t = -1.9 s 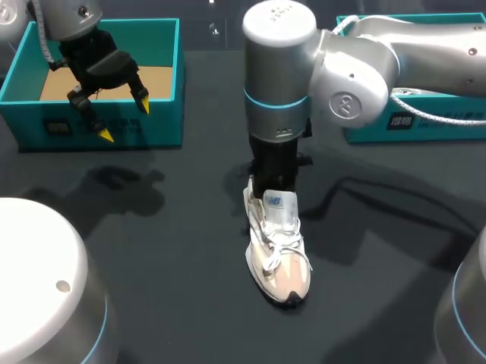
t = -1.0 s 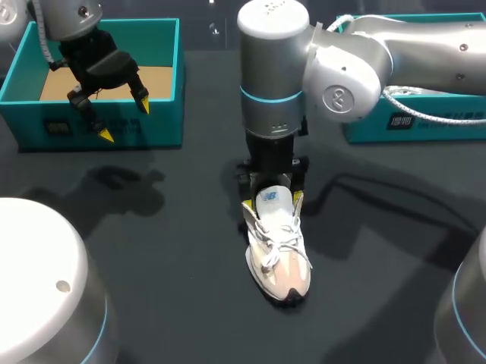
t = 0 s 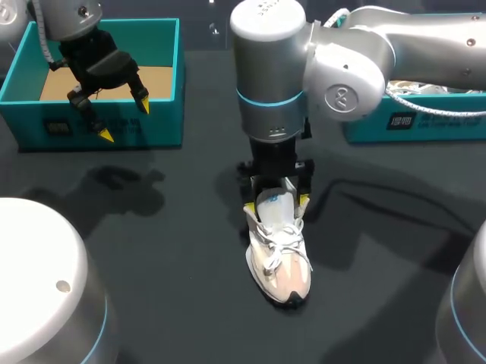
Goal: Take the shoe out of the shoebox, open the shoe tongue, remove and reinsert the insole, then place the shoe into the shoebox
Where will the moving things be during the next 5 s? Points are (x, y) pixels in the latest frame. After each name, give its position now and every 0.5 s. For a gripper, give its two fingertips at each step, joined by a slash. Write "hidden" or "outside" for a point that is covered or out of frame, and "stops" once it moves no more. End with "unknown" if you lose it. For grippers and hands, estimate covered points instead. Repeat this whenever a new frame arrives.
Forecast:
robot's right gripper: (254, 211)/(295, 204) (256, 220)/(298, 210) (272, 234)/(294, 230) (280, 232)/(292, 230) (270, 210)/(281, 207) (270, 208)/(280, 206) (272, 207)/(281, 204) (273, 197)/(283, 191) (267, 188)/(284, 162) (275, 194)/(282, 156) (268, 179)/(261, 140)

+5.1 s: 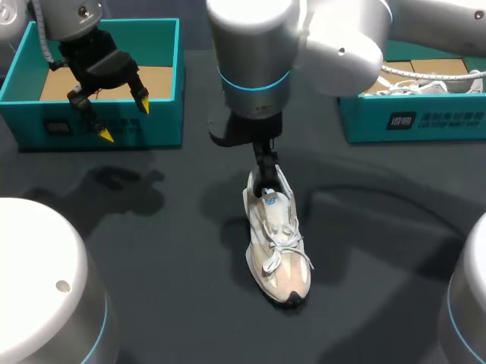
white and peach sneaker: (277, 236) (277, 236) (277, 236) (277, 236) (277, 236) (276, 235) (274, 233) (285, 219) (292, 198) (296, 179) (319, 154)
robot's right gripper: (267, 177)/(259, 140) (267, 180)/(257, 145) (271, 183)/(262, 150) (271, 187)/(264, 155) (266, 187)/(261, 160) (263, 182)/(261, 168) (262, 180)/(261, 174) (267, 171)/(266, 165) (282, 132)/(281, 126) (279, 125)/(278, 119) (295, 100)/(294, 94)

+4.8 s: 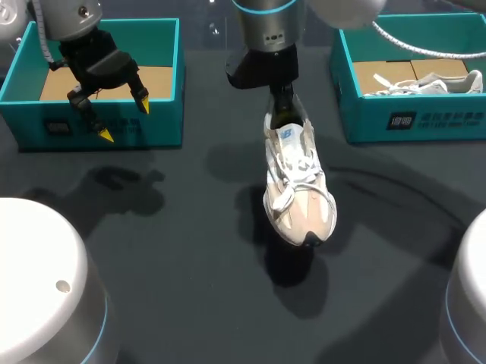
white and peach sneaker: (298, 174) (350, 123) (403, 76) (435, 51) (448, 34) (458, 13) (455, 8) (447, 8) (439, 9) (429, 5) (425, 10)
robot's right gripper: (285, 117)/(284, 110) (318, 71)/(317, 66) (380, 28)/(378, 23) (411, 8)/(409, 3) outside outside outside outside outside outside outside

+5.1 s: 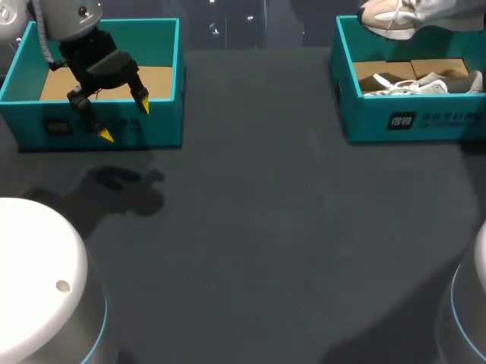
white and peach sneaker: (424, 11) (424, 13) (419, 25) (418, 29) (418, 32) (414, 43) (413, 45) (413, 53) (410, 58) stops
robot's right gripper: outside outside (482, 20)/outside (479, 23)/outside (479, 29)/(484, 29) (471, 41)/(478, 40) (470, 41)/(477, 40) (469, 50)/(476, 50) (462, 54)/(468, 53) (458, 60)/(465, 59) (457, 63)/(464, 63)

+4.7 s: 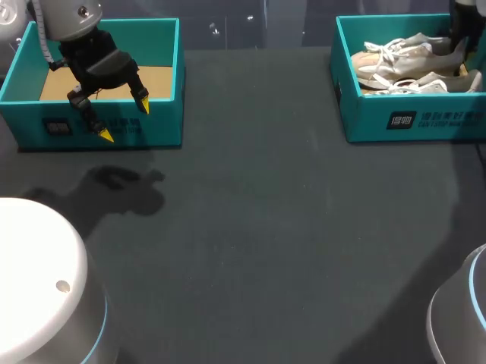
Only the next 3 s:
robot's left gripper: (142, 115)/(112, 140) (142, 115)/(112, 140) (142, 115)/(112, 140) (142, 115)/(112, 140) (142, 115)/(112, 140) (142, 115)/(112, 140) (108, 97)/(90, 123)
robot's right gripper: (458, 61)/(464, 60) (457, 64)/(464, 63) (453, 62)/(466, 61) (448, 59)/(469, 57) (444, 46)/(479, 43) (442, 39)/(478, 35) (436, 43)/(472, 37)

